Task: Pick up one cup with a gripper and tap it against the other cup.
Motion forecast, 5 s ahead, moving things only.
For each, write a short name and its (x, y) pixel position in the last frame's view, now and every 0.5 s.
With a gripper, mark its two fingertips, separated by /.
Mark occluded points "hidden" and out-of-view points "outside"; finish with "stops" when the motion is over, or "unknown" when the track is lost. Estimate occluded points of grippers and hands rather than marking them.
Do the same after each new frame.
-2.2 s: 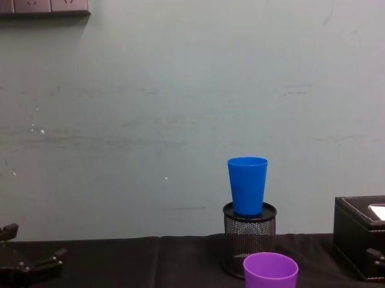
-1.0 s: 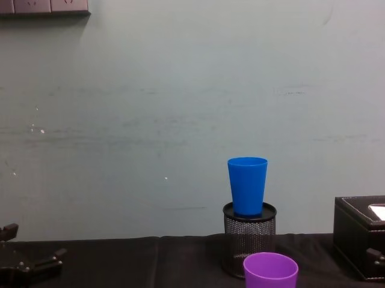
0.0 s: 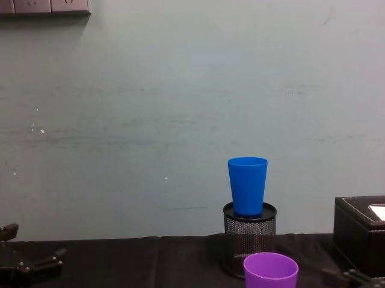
purple cup: (270, 287) (270, 286) (270, 284) (272, 279) (284, 255) (295, 232) stops
right gripper: (282, 287)/(325, 275) (267, 284)/(309, 267) (253, 280)/(293, 258) (244, 272)/(283, 247) (254, 245)/(293, 226) (263, 218)/(303, 205) stops

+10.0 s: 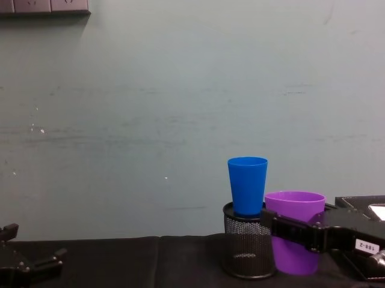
purple cup: (295, 232) (295, 232) (295, 232) (295, 232) (289, 230) (281, 228) (273, 226) (267, 207) (262, 197) (258, 194) (258, 194)
right gripper: (263, 217)/(303, 205) (263, 217)/(303, 205) (263, 217)/(303, 205) (263, 217)/(303, 205) (258, 217)/(296, 204) (251, 216)/(288, 203) (244, 215)/(280, 202) (240, 195)/(274, 185) (236, 185)/(268, 177) (233, 182)/(264, 174) (232, 182)/(264, 174)

